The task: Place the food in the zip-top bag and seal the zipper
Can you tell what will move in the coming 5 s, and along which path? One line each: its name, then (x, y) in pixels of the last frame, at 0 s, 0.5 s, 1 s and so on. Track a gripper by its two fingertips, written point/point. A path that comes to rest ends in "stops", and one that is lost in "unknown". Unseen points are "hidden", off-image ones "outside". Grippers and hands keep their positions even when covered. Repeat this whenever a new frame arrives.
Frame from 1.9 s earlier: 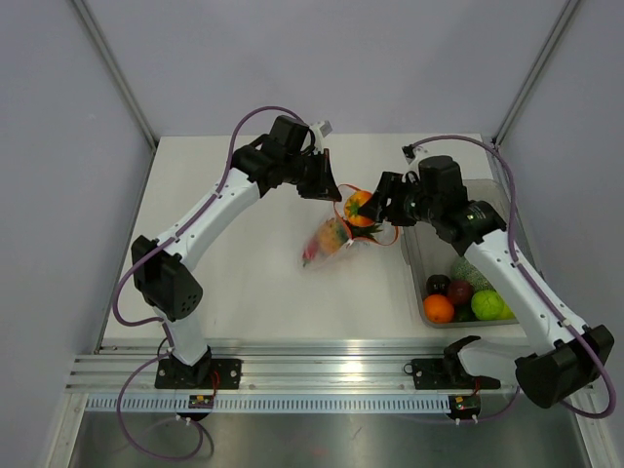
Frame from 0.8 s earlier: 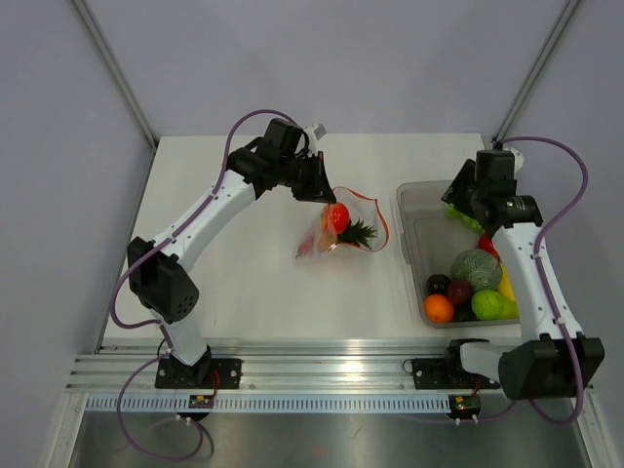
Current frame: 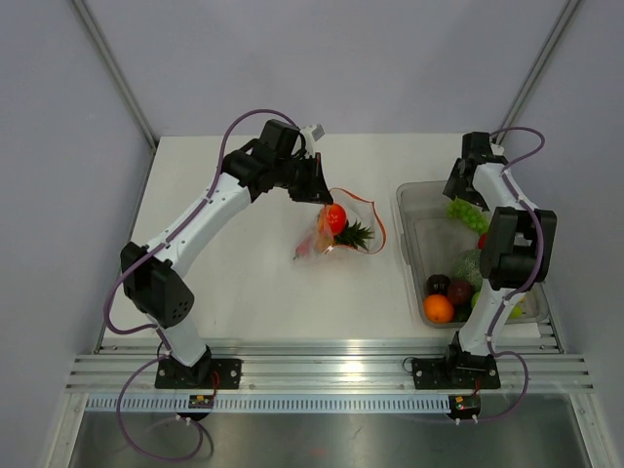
bunch of green grapes: (467, 216) (466, 215) (467, 216) (468, 217) (468, 218) (463, 218) (462, 217) hidden hidden (458, 231) (432, 238)
dark purple plum: (438, 285) (438, 284) (438, 284) (438, 284) (438, 284) (438, 284) (434, 280) (426, 269) (425, 257) (423, 249) (420, 250)
robot's right gripper: (455, 199)/(483, 209) (453, 200)/(472, 205) (459, 206)/(461, 206) (473, 192)/(473, 192) (453, 213)/(461, 215) (445, 212)/(463, 209) (444, 209)/(460, 206) (454, 204)/(454, 204) (461, 199)/(461, 199) (450, 209)/(452, 210) (420, 226)/(428, 227)

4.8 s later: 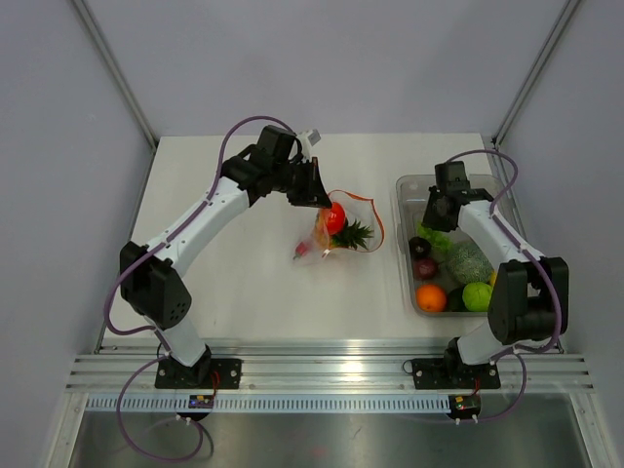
clear zip-top bag with orange zipper: (338, 228) (338, 228) (339, 229) (340, 230) (341, 230) (341, 231) (341, 232) (341, 232) (342, 234) (346, 230) (353, 223)
red-orange tomato: (331, 217) (331, 217) (332, 218) (333, 218) (334, 219) (335, 219) (336, 219) (336, 219) (337, 220) (341, 217) (348, 211)
pink-red toy fruit slice: (301, 250) (301, 250) (301, 250) (301, 250) (301, 250) (301, 250) (301, 250) (301, 250) (303, 250) (309, 250) (320, 250)
bunch of green grapes: (435, 238) (427, 239) (427, 241) (428, 238) (427, 235) (428, 237) (427, 238) (427, 232) (428, 225) (422, 207) (402, 189)
robot's left gripper: (331, 205)/(331, 205) (331, 205)/(331, 205) (333, 206)/(333, 206) (333, 207)/(333, 207) (335, 208)/(335, 208) (336, 209)/(336, 209) (337, 210)/(337, 210) (337, 210)/(337, 210) (337, 213)/(337, 213) (339, 207)/(339, 207) (346, 192)/(346, 192)
robot's right gripper: (426, 225)/(432, 227) (413, 223)/(423, 225) (410, 229)/(419, 231) (412, 235)/(412, 235) (427, 234)/(437, 235) (419, 233)/(442, 230) (412, 238)/(434, 232) (419, 234)/(435, 231) (425, 229)/(434, 228) (431, 198)/(440, 199) (398, 184)/(405, 186)

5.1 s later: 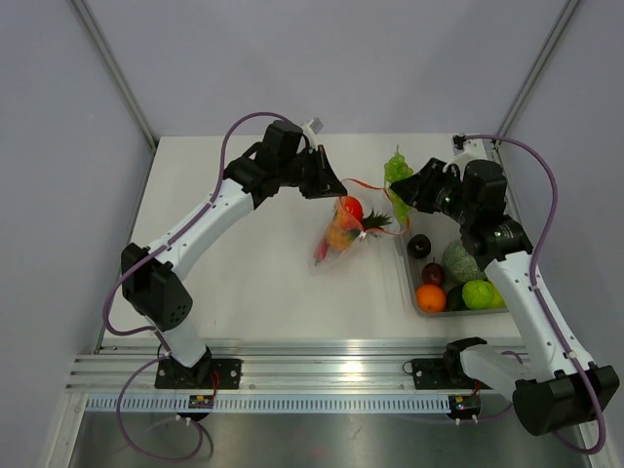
clear zip-top bag with orange zipper: (354, 222) (347, 233) (348, 228) (347, 229) (351, 231) (353, 227) (359, 215) (345, 219) (337, 231) stops
red-orange tomato: (349, 211) (348, 218) (350, 215) (352, 216) (352, 218) (350, 218) (346, 213) (332, 212) (329, 219) stops
small toy pineapple: (352, 229) (346, 235) (344, 233) (345, 233) (350, 232) (352, 229) (359, 219) (346, 222) (339, 233) stops
pink-red toy fruit slice: (322, 250) (316, 251) (313, 237) (310, 236) (315, 240) (323, 239) (342, 241) (320, 238) (305, 236) stops
bunch of green grapes: (399, 186) (363, 203) (357, 227) (355, 239) (350, 250) (353, 251) (363, 245) (340, 246) (325, 253) stops
robot's left gripper: (347, 192)/(347, 192) (351, 194)/(351, 194) (351, 200)/(351, 200) (352, 202)/(352, 202) (352, 204)/(352, 204) (351, 204)/(351, 204) (338, 202)/(339, 202) (324, 206)/(324, 206) stops
robot's right gripper: (393, 185)/(400, 187) (355, 208)/(361, 208) (350, 234)/(356, 234) (356, 234)/(369, 234) (370, 217)/(390, 217) (386, 255)/(391, 255) (380, 213)/(380, 213) (373, 220)/(374, 220) (388, 193)/(424, 196) (418, 235)/(448, 249) (411, 237)/(436, 251)

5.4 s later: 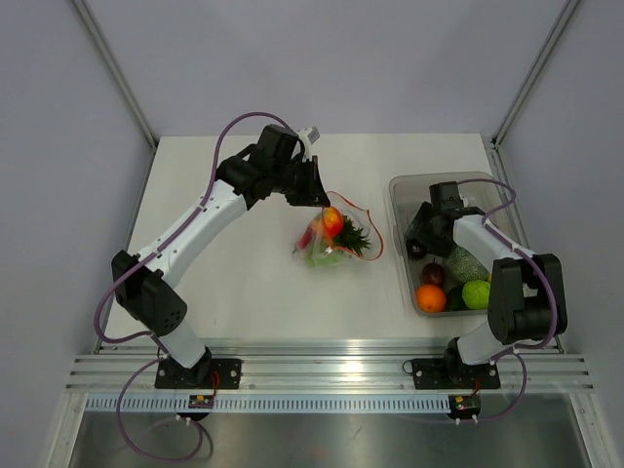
red-orange tomato: (331, 221) (331, 222) (331, 223) (331, 223) (331, 223) (332, 223) (334, 221) (334, 221) (334, 221) (336, 216) (337, 206)
dark purple plum: (416, 248) (422, 240) (420, 234) (419, 237) (424, 225) (427, 206) (367, 208) (342, 233) (339, 250) (340, 250) (335, 242)
robot's left gripper: (330, 203)/(330, 203) (331, 204)/(331, 204) (333, 205)/(333, 205) (333, 206)/(333, 206) (333, 206)/(333, 206) (334, 206)/(334, 206) (336, 205)/(336, 205) (336, 205)/(336, 205) (336, 205)/(336, 205) (338, 200)/(338, 200) (330, 173)/(350, 178)
robot's right gripper: (409, 239)/(429, 251) (426, 218)/(443, 227) (426, 221)/(441, 229) (407, 229)/(435, 241) (410, 229)/(430, 238) (424, 202)/(445, 211) (358, 212)/(379, 214) (331, 231)/(362, 233) (370, 214)/(397, 217) (376, 239)/(383, 240) (376, 222)/(376, 222)

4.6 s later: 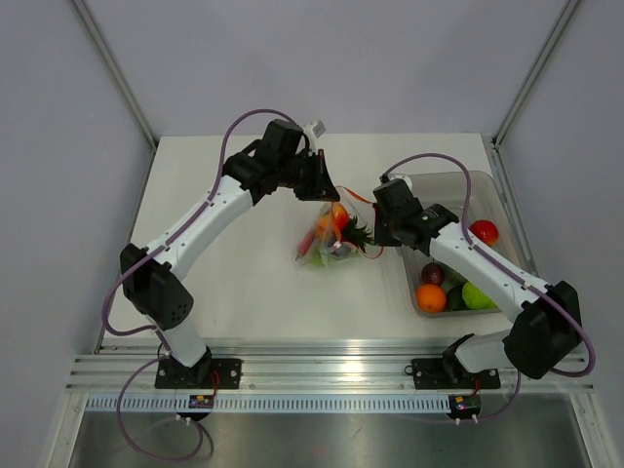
clear zip-top bag with orange zipper: (339, 230) (340, 220) (339, 216) (338, 216) (338, 216) (338, 216) (339, 217) (330, 221) (330, 228) stops
red-orange tomato: (336, 215) (337, 204) (335, 200) (335, 201) (335, 201) (335, 201) (335, 201) (325, 208) (326, 212) hidden hidden
pink-red toy fruit slice: (306, 243) (310, 235) (309, 232) (308, 232) (309, 232) (309, 232) (310, 230) hidden hidden hidden hidden
bunch of green grapes: (325, 255) (328, 248) (329, 245) (329, 244) (329, 244) (329, 244) (328, 243) (316, 251) (316, 256) stops
dark purple plum: (340, 250) (334, 241) (331, 238) (330, 238) (330, 238) (330, 238) (329, 238) (314, 239) (312, 244) stops
robot's left gripper: (339, 198)/(339, 198) (322, 175)/(344, 182) (287, 231)/(305, 246) (297, 231)/(313, 250) (310, 232)/(321, 246) (315, 234)/(322, 243) (319, 238)/(319, 238) (310, 232)/(310, 232) (312, 242)/(312, 242) (306, 241)/(306, 241) (303, 239)/(303, 240)
robot's right gripper: (377, 238)/(379, 238) (374, 221)/(374, 221) (367, 220)/(367, 220) (366, 221)/(366, 221) (366, 221)/(366, 221) (366, 221)/(366, 221) (365, 221)/(365, 221) (357, 218)/(376, 214) (331, 231)/(339, 207) (310, 244)/(309, 220) (304, 246)/(302, 229)

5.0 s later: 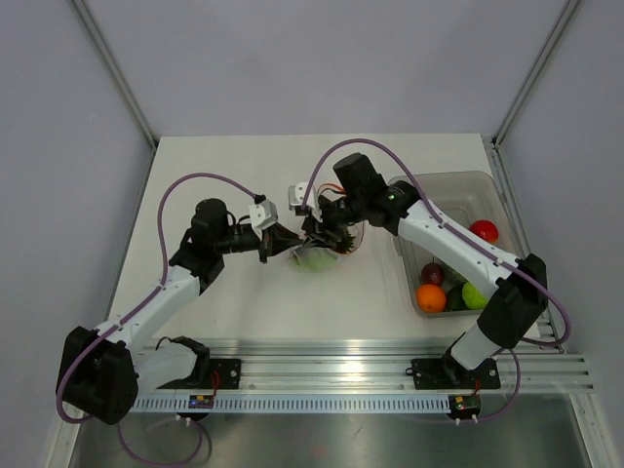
clear zip-top bag with orange zipper: (329, 230) (328, 231) (327, 234) (333, 237) (340, 237) (340, 238) (340, 242) (337, 242) (331, 243) (323, 237) (314, 229)
red-orange tomato: hidden hidden hidden (337, 220) (345, 223) (346, 224) (347, 225) (345, 224) (338, 225) (330, 220) (323, 214)
small toy pineapple: (336, 237) (336, 237) (334, 239) (342, 238) (351, 236) (352, 238) (350, 241) (348, 242) (342, 244) (335, 244) (328, 243)
bunch of green grapes: (314, 258) (313, 259) (309, 261) (315, 258) (322, 255) (322, 256) (320, 259) (318, 260) (313, 262) (305, 257) (295, 250)
dark purple plum: (309, 247) (306, 247) (301, 248) (307, 241) (316, 236) (317, 238) (316, 240) (313, 240) (307, 241) (300, 236) (293, 228)
robot's left gripper: (303, 239)/(303, 240) (302, 239)/(302, 239) (295, 233)/(295, 233) (272, 211)/(272, 211) (277, 208)/(287, 227) (302, 210)/(309, 229) (319, 223)/(319, 224) (318, 225)/(318, 225) (311, 222)/(311, 222) (287, 203)/(287, 203) (272, 194)/(272, 194)
robot's right gripper: (303, 246)/(302, 229) (300, 236)/(300, 236) (301, 231)/(301, 231) (319, 219)/(319, 219) (326, 217)/(326, 217) (325, 219)/(325, 219) (323, 225)/(324, 212) (320, 224)/(322, 211) (321, 219)/(321, 219) (324, 214)/(324, 214) (330, 211)/(330, 211)

